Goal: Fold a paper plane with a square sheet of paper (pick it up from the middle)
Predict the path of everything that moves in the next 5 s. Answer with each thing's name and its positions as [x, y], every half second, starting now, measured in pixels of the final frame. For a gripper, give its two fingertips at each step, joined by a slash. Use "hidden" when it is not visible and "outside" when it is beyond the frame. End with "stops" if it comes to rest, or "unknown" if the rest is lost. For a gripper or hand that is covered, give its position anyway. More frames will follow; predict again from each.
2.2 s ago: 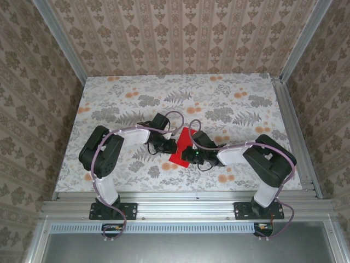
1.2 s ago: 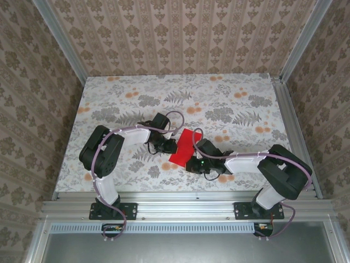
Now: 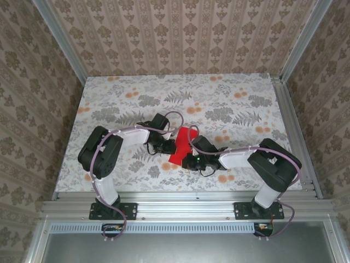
red folded paper sheet: [183, 147] [183, 151] [183, 153] [183, 152] [181, 151] [183, 142] [184, 136] [184, 131] [184, 130] [180, 133] [178, 139]
robot's left gripper: [172, 153]/[173, 153] [170, 156]/[172, 156] [173, 159]/[174, 159] [173, 159]/[174, 159] [172, 158]/[175, 157] [164, 149]/[172, 148] [163, 143]/[171, 140] [167, 142]/[173, 138] [170, 141]/[171, 139] [170, 141]/[170, 141] [172, 146]/[172, 146]
robot's right gripper: [182, 166]/[183, 166] [194, 157]/[198, 159] [192, 154]/[197, 157] [184, 151]/[189, 154] [183, 154]/[185, 155] [184, 146]/[184, 146] [187, 133]/[187, 134] [187, 130]/[187, 130] [187, 130]/[187, 130] [183, 135]/[183, 135] [180, 140]/[180, 141]

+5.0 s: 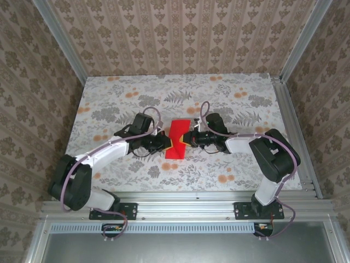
red folded paper sheet: [178, 139] [180, 142] [186, 141] [190, 143] [195, 146] stops
robot's left gripper: [172, 146]/[172, 146] [175, 150]/[175, 150] [177, 150]/[177, 150] [180, 151]/[180, 151] [185, 154]/[185, 154] [190, 153]/[190, 153] [192, 151]/[193, 151] [194, 150]/[195, 150] [195, 150]/[196, 150] [192, 151]/[196, 150] [192, 151]/[197, 149]
robot's right gripper: [180, 141]/[180, 141] [181, 144]/[182, 144] [185, 142]/[190, 144] [196, 141]/[203, 143] [199, 142]/[204, 144] [197, 145]/[201, 146] stops

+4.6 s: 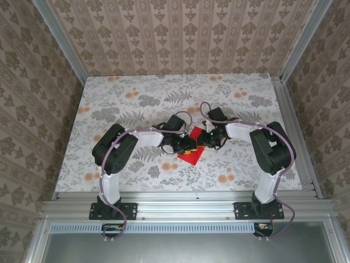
robot's left gripper: [192, 151]/[196, 150] [192, 151]/[197, 149] [190, 149]/[197, 146] [191, 145]/[197, 143] [187, 147]/[193, 146] [187, 145]/[188, 145] [190, 145]/[190, 145] [192, 145]/[192, 145] [196, 144]/[196, 144] stops

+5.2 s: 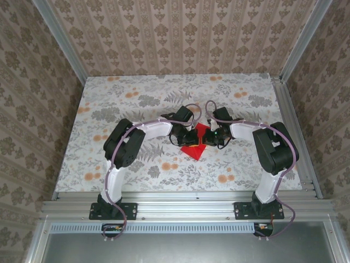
robot's left gripper: [197, 145]/[197, 145] [197, 145]/[197, 145] [196, 146]/[198, 145] [197, 145]/[203, 144] [198, 144]/[206, 142] [198, 143]/[206, 141] [199, 143]/[206, 141] [198, 142]/[205, 139] [197, 138]/[200, 137] [195, 142]/[197, 142] [194, 140]/[196, 139]
robot's right gripper: [202, 143]/[203, 143] [202, 143]/[203, 143] [202, 143]/[203, 143] [206, 142]/[207, 142] [207, 149]/[207, 149] [203, 148]/[203, 148] [203, 150]/[203, 150] [204, 149]/[204, 150] stops

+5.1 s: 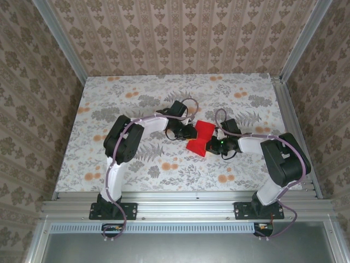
robot's right gripper: [206, 149]/[206, 150] [206, 150]/[207, 150] [207, 150]/[208, 150] [209, 150]/[209, 151] [209, 150]/[209, 151] [211, 147]/[211, 148] [203, 149]/[203, 149] [202, 153]/[202, 153] [201, 154]/[201, 154] [201, 158]/[202, 158] [203, 160]/[203, 160]

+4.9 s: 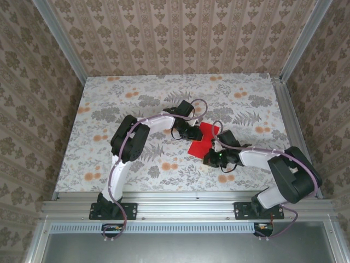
robot's left gripper: [198, 141]/[200, 141] [198, 141]/[200, 141] [198, 141]/[200, 141] [198, 141]/[200, 141] [198, 141]/[200, 141] [198, 141]/[200, 141] [198, 141]/[200, 141] [197, 141]/[201, 140] [195, 135]/[201, 135] [185, 137]/[193, 137] [181, 142]/[189, 142]
robot's right gripper: [203, 163]/[203, 163] [199, 148]/[199, 148] [199, 150]/[200, 151] [203, 159]/[203, 160] [205, 145]/[205, 145] [207, 143]/[207, 143] [211, 142]/[212, 142] [211, 145]/[214, 146] [207, 142]/[210, 144] [206, 143]/[210, 146] [200, 144]/[204, 146]

